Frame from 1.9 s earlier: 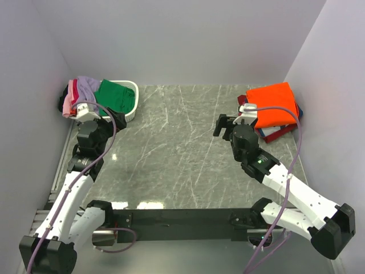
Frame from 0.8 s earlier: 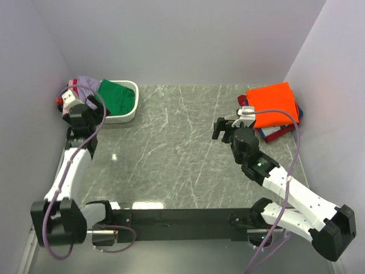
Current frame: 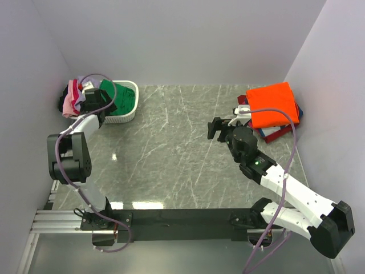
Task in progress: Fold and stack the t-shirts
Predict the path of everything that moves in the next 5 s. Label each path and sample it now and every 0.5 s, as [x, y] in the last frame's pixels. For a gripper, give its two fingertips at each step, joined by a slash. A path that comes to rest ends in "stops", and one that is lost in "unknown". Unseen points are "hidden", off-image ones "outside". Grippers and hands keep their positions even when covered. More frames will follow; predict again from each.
green t-shirt: [116, 98] [117, 98] [118, 98] [128, 94] [150, 123] [162, 149] [163, 150] [163, 150] [164, 149] [159, 148] [151, 147]
robot's left gripper: [99, 113]/[112, 106] [102, 109]/[110, 105] [108, 108]/[108, 108] [125, 78]/[125, 78] [144, 80]/[144, 80] [134, 136]/[146, 132] [146, 157]/[157, 156] [149, 167]/[159, 166] [154, 163]/[154, 163] [141, 124]/[141, 124] [122, 129]/[122, 129]
robot's right gripper: [209, 122]/[228, 122] [209, 122]/[228, 122] [208, 123]/[227, 122] [208, 124]/[227, 123] [215, 122]/[234, 124] [202, 125]/[219, 124] [180, 134]/[194, 131] [180, 133]/[195, 131] [181, 132]/[196, 130] [182, 134]/[197, 132] [168, 152]/[182, 148]

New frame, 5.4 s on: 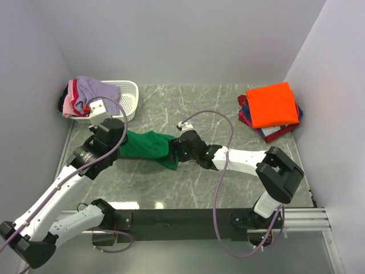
green t-shirt: [148, 147] [147, 148] [147, 148] [147, 148] [150, 148] [162, 146] [168, 144] stops
robot's left gripper: [112, 127]/[112, 127] [109, 129]/[109, 129] [108, 129]/[108, 129] [108, 129]/[108, 129] [109, 127]/[109, 127] [123, 115]/[131, 113] [120, 147]/[131, 143] [124, 163]/[134, 159] [127, 168]/[135, 164] [123, 172]/[132, 166] [128, 168]/[128, 168]
robot's right gripper: [168, 156]/[181, 153] [165, 167]/[177, 162] [166, 163]/[174, 160] [170, 164]/[174, 162] [182, 158]/[182, 158] [222, 134]/[230, 135] [214, 137]/[227, 138] [212, 139]/[224, 139] stops

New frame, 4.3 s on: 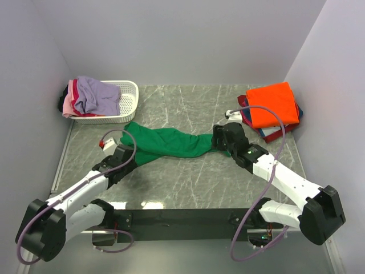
green t-shirt: [168, 144] [167, 143] [165, 141] [162, 140] [152, 135] [152, 135] [153, 135] [153, 135] [153, 135] [180, 138] [183, 141]
robot's left gripper: [124, 169]/[133, 163] [126, 169]/[129, 167] [131, 155]/[131, 155] [119, 117]/[119, 117] [98, 105]/[98, 105] [99, 105]/[99, 105] [100, 105]/[100, 105] [101, 106]/[101, 106] [103, 106]/[103, 106] [107, 98]/[107, 98] [116, 106]/[116, 106]
robot's right gripper: [212, 139]/[225, 139] [212, 141]/[225, 141] [212, 141]/[224, 140] [209, 143]/[221, 142] [204, 148]/[216, 147] [202, 161]/[213, 160] [201, 161]/[213, 161] [206, 155]/[209, 155] [214, 146]/[214, 146] [231, 125]/[231, 125] [221, 119]/[221, 119]

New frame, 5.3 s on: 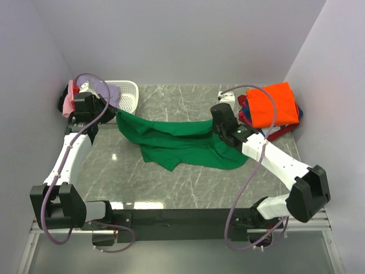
green t-shirt: [182, 142] [178, 127] [175, 118] [177, 126] [174, 139] [172, 97] [176, 102] [182, 140] stops
robot's left gripper: [117, 109]/[117, 109] [111, 96]/[111, 96] [93, 71]/[93, 71] [81, 66]/[81, 66] [116, 62]/[116, 62] [112, 24]/[112, 24] [138, 134]/[138, 134] [133, 161]/[141, 157] [140, 155]/[150, 150] [159, 147]/[169, 143] [156, 149]/[167, 145]
robot's right gripper: [218, 123]/[218, 123] [230, 110]/[230, 110] [247, 97]/[247, 97] [269, 99]/[269, 99] [231, 93]/[231, 93] [232, 43]/[232, 43] [228, 132]/[228, 132] [231, 149]/[241, 148] [225, 143]/[237, 142] [210, 132]/[220, 132] [205, 128]/[215, 128]

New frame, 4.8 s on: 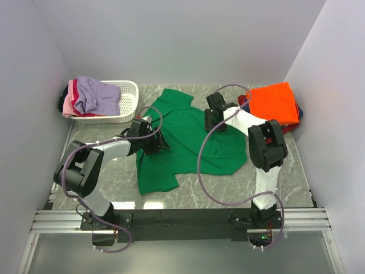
robot's left gripper: [158, 151]/[169, 147] [152, 149]/[162, 144] [146, 149]/[156, 144] [148, 136]/[159, 131] [165, 130]/[176, 127] [173, 121]/[184, 119] [166, 123]/[177, 119] [163, 117]/[173, 113] [161, 111]/[171, 106] [175, 101]/[185, 98] [189, 119]/[201, 119]
robot's right gripper: [208, 131]/[218, 131] [201, 125]/[211, 126] [194, 118]/[203, 119] [191, 113]/[201, 114] [211, 114]/[222, 115] [214, 127]/[224, 128] [207, 121]/[217, 122] [199, 114]/[209, 116] [193, 108]/[202, 110] [203, 88]/[214, 90] [216, 128]/[227, 130]

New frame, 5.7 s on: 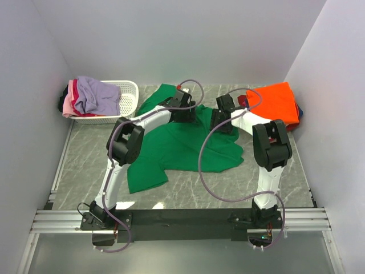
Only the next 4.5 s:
green t-shirt: [179, 138] [179, 138] [179, 134] [179, 131] [179, 131] [179, 131] [179, 131] [179, 131] [179, 131] [177, 129]
robot's left gripper: [182, 121]/[194, 121] [181, 119]/[194, 119] [176, 112]/[188, 112] [180, 105]/[192, 105] [195, 120]/[207, 123] [186, 141]/[198, 142] [185, 142]/[197, 144] [184, 142]/[196, 144] [181, 144]/[193, 146] [179, 144]/[192, 146]
robot's right gripper: [212, 130]/[222, 133] [211, 126]/[221, 128] [208, 118]/[218, 120] [211, 109]/[221, 112] [225, 132]/[236, 135] [225, 147]/[235, 151] [222, 149]/[232, 153] [227, 153]/[227, 153] [231, 147]/[231, 147] [220, 120]/[224, 121]

